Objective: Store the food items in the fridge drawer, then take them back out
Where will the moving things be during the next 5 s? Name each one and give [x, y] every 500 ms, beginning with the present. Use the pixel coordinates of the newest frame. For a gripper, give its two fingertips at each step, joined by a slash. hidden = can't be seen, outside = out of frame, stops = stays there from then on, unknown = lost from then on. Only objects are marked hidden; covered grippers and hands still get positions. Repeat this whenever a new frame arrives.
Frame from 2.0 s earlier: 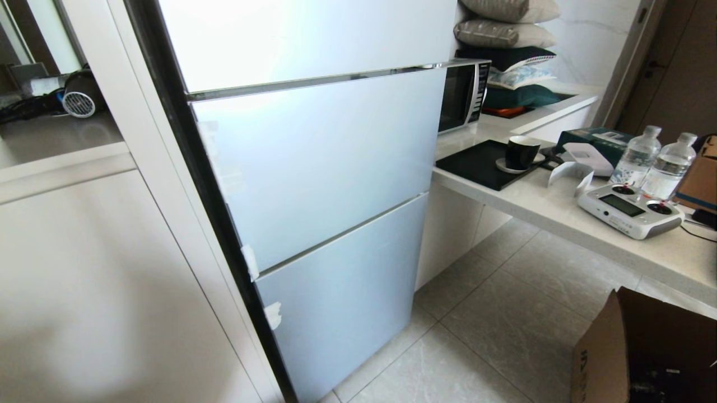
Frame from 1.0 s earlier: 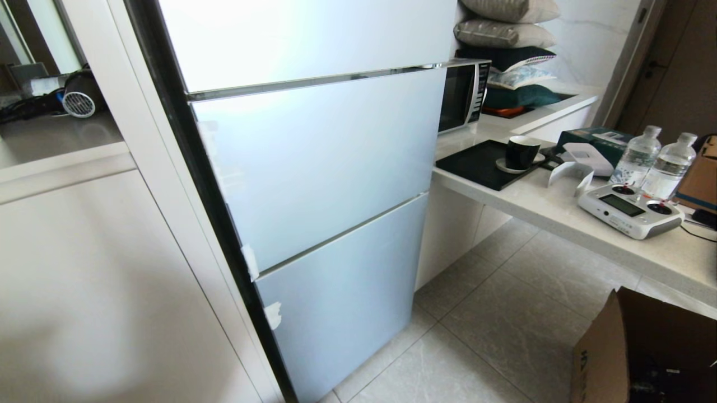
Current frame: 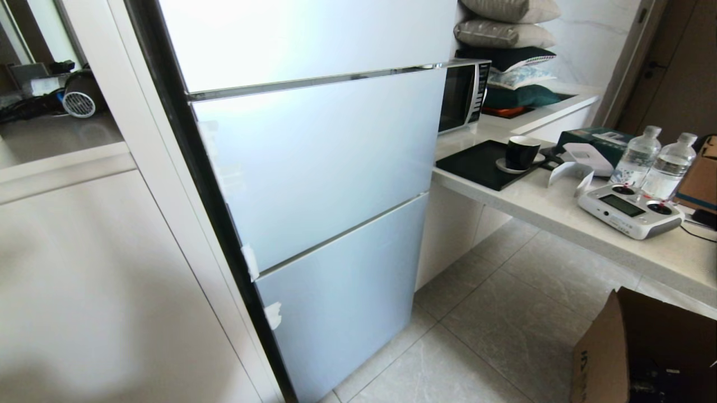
robot's left gripper: outside [119, 211]/[121, 210] [163, 169]/[165, 169] [181, 158]/[182, 157] [187, 161]/[188, 160] [191, 158]/[193, 157] [199, 154]/[201, 153] [209, 156]/[211, 156] [215, 161]/[216, 160] [226, 160]/[227, 160] [238, 170]/[240, 170]

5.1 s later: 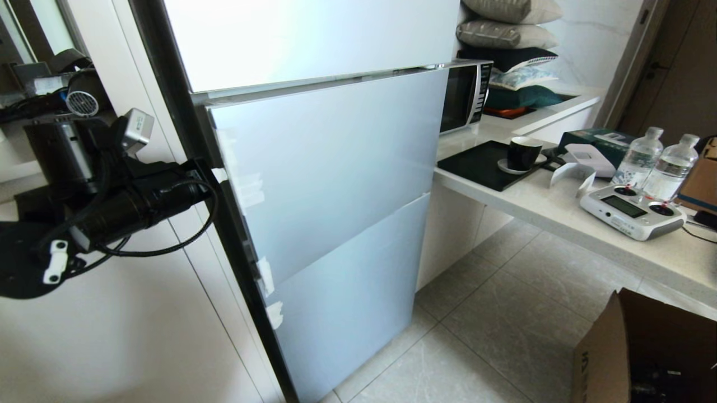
silver fridge door: [335, 166] [349, 178] [405, 193] [506, 200] [553, 185] [563, 177] stops
robot's left gripper: [239, 171]/[241, 171] [257, 193]/[259, 193] [274, 214]/[276, 214] [205, 177]/[207, 177] outside outside outside outside outside stops

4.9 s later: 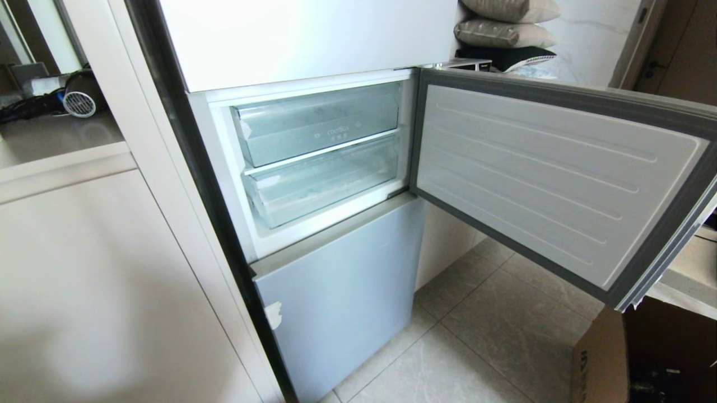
silver fridge door: [562, 179] [562, 179] [562, 179] [598, 186] [640, 192] [680, 190] hidden hidden hidden hidden hidden
clear plastic fridge drawer: [325, 180] [325, 180] [325, 180] [367, 179] [423, 179] [530, 191] [628, 213] [634, 215] stops
robot's right gripper: outside outside outside outside outside outside outside outside [712, 312]/outside [570, 246]/[611, 247] [564, 216]/[612, 220]

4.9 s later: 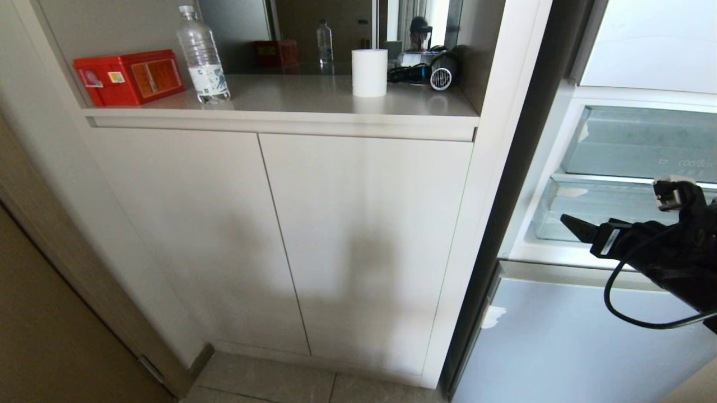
robot's right gripper: [562, 216]/[610, 219] [560, 219]/[608, 224] [559, 214]/[609, 218] [557, 216]/[606, 220] [554, 214]/[603, 217] [549, 210]/[597, 213] [547, 204]/[594, 207] [547, 196]/[595, 200] [548, 194]/[595, 198] [549, 191]/[597, 195] [543, 193]/[590, 196]

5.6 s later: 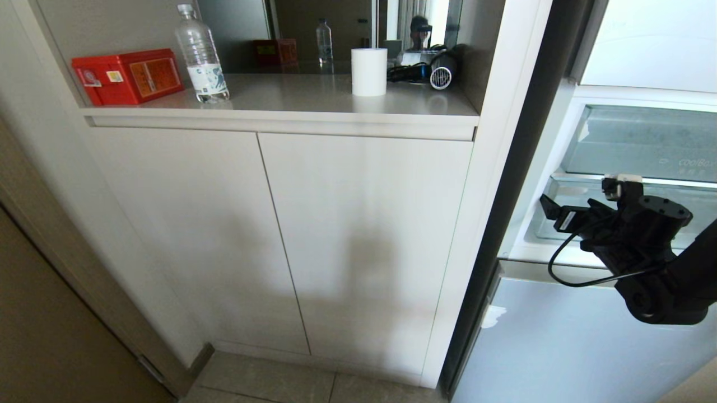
clear plastic fridge drawer: [634, 215] [634, 215] [634, 215] [634, 215] [636, 222] [639, 228] [642, 235] stops
robot's right gripper: [537, 196]/[584, 199] [537, 198]/[581, 200] [548, 195]/[555, 195] [547, 196]/[549, 196] [559, 213]/[561, 214] [575, 243]/[596, 244] [602, 254]/[650, 261] [680, 182]/outside [689, 182]/outside [657, 190]/outside [643, 213]/[702, 218]

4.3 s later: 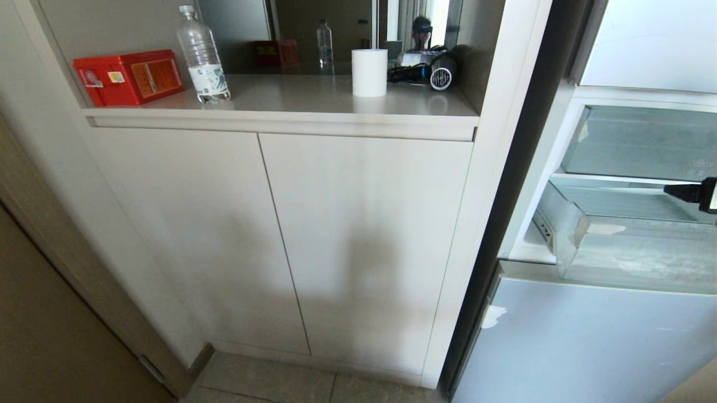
clear plastic fridge drawer: [642, 235] [642, 236] [646, 244] [649, 250] [649, 250] [651, 259] [654, 265] stops
robot's right gripper: [667, 186]/outside [643, 207]/[702, 211] [660, 228]/outside [699, 232]/outside [705, 229]/outside outside outside outside outside outside outside

